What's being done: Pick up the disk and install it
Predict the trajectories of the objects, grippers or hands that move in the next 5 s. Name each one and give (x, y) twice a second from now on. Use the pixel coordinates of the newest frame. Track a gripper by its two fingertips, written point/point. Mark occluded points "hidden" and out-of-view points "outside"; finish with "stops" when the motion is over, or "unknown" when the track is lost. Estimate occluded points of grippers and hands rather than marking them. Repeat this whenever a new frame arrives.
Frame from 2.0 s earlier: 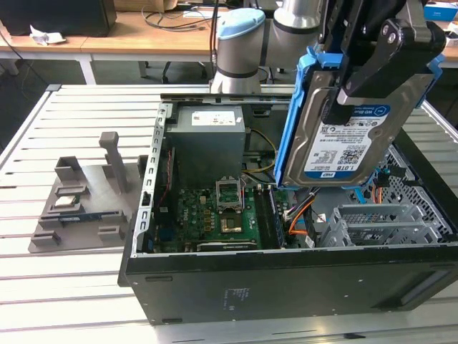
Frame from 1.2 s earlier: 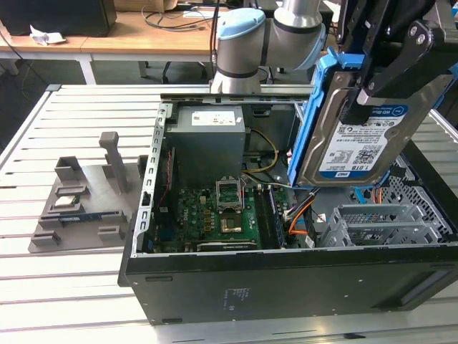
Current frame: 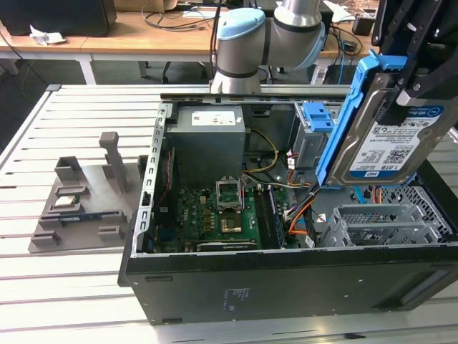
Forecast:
hard drive in blue caddy: (402, 123) (413, 123) (426, 123) (438, 125) (439, 131) (438, 135) (436, 140) (433, 147) (432, 154) (432, 157) (431, 159)
gripper: (384, 103)/(396, 121) (395, 103)/(408, 121) (411, 103)/(425, 121) (424, 104)/(438, 121) (422, 111)/(436, 129) (419, 116)/(433, 134) (417, 121)/(430, 138) (414, 128)/(427, 146) (415, 134)/(428, 152) (414, 138)/(427, 157) (414, 139)/(427, 157)

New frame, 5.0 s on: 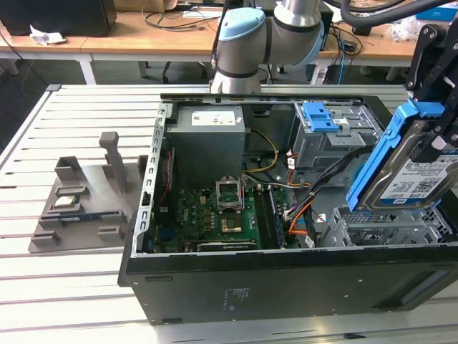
hard drive in blue caddy: (431, 159) (431, 159) (430, 160) (429, 162) (425, 167) (420, 173) (416, 177) (413, 181) (410, 184) (408, 187) (407, 188)
gripper: (414, 139)/(427, 157) (414, 139)/(427, 157) (414, 139)/(427, 157) (412, 142)/(425, 160) (408, 149)/(420, 167) (403, 153)/(415, 170) (398, 159)/(409, 176) (396, 162)/(407, 180) (393, 166)/(404, 184) (392, 168)/(402, 186) (391, 170)/(401, 187)

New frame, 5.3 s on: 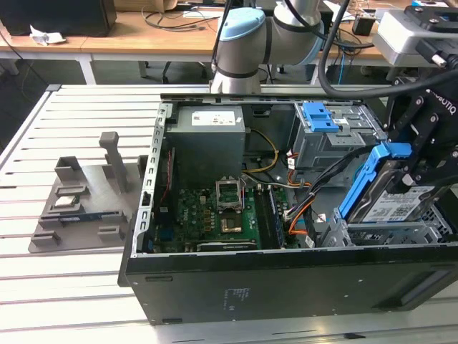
hard drive in blue caddy: (406, 188) (384, 213) (369, 229) stops
gripper: (391, 170)/(401, 188) (390, 171)/(400, 188) (389, 168)/(402, 190) (392, 174)/(398, 185) (395, 179)/(395, 180) (395, 179)/(395, 180) (395, 180)/(395, 180) (404, 179)/(404, 180) (417, 177)/(418, 177) (427, 176)/(428, 176) (434, 174)/(434, 174)

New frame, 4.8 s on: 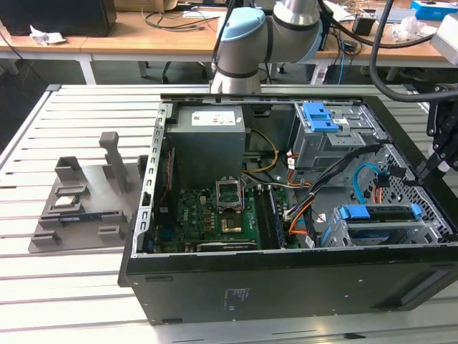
gripper: (432, 175)/(432, 175) (436, 173)/(437, 173) (438, 170)/(438, 170) (430, 167)/(430, 168) (420, 167)/(421, 168) (410, 162)/(410, 162) (410, 162)/(410, 162) (410, 162)/(410, 162) (406, 155)/(414, 169) stops

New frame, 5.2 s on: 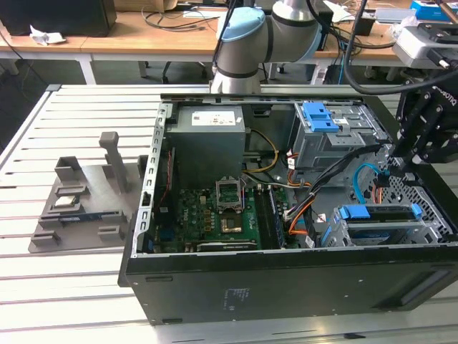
gripper: (399, 155)/(408, 168) (392, 155)/(400, 167) (391, 156)/(399, 169) (391, 156)/(399, 169) (395, 162)/(396, 164) (395, 163)/(395, 163) (393, 160)/(397, 166) (396, 165)/(401, 172) (399, 169)/(404, 176) stops

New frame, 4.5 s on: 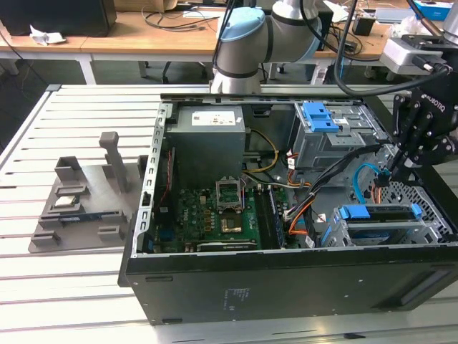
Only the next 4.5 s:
black power connector with colored wires: (396, 172) (393, 175) (391, 177) (393, 182) (398, 189) (399, 195) (399, 200) (397, 201) stops
gripper: (399, 170)/(403, 175) (400, 171)/(402, 174) (395, 172)/(398, 175) (401, 182)/(404, 185) (404, 188)/(406, 192) (404, 194)/(406, 198) (403, 198)/(405, 202) (401, 198)/(403, 202) stops

